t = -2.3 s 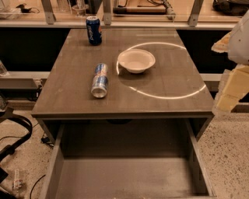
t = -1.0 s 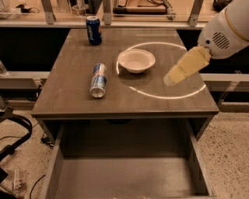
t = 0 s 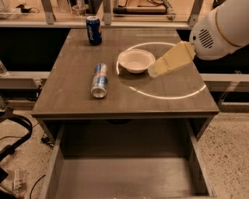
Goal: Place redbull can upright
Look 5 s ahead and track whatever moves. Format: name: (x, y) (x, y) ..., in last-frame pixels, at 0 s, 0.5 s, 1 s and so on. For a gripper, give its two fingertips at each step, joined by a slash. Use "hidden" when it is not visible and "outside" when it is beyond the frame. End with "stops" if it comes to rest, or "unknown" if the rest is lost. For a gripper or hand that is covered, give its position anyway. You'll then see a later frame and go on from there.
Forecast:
robot gripper with yellow fingers: (151, 73)/(193, 46) (125, 66)/(177, 52) (105, 63)/(161, 55) (91, 65)/(147, 59) (84, 70)/(139, 66) (81, 72)/(135, 68) (77, 74)/(130, 71) (74, 76)/(126, 72) (79, 77)/(124, 74) (85, 79)/(119, 77) (93, 79)/(113, 78)

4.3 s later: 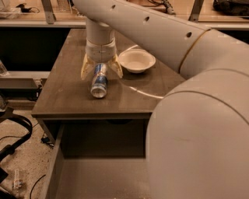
blue and silver Red Bull can: (100, 80) (103, 80) (103, 80) (103, 78) (110, 70) (120, 66) (131, 63) (138, 56) (142, 46) (142, 39) (135, 34)
robot gripper with yellow fingers: (83, 79)/(121, 77) (91, 79)/(115, 77) (93, 79)/(112, 78) (93, 77)/(113, 76) (99, 69)/(120, 66) (109, 65)/(129, 60) (120, 62)/(136, 55) (128, 52)/(141, 46) (133, 42)/(144, 37) (135, 33)/(145, 30) (127, 29)/(137, 26)

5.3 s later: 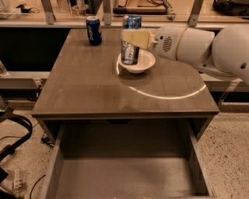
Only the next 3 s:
blue and silver Red Bull can: (131, 40) (118, 52) (109, 60) (101, 66) (93, 73) (91, 77) (91, 82)
robot gripper with yellow fingers: (122, 35)/(132, 32) (110, 49)/(120, 44) (100, 59)/(110, 51) (92, 67)/(102, 57) (84, 75)/(93, 63) (82, 78)/(92, 67) (81, 83)/(91, 72)

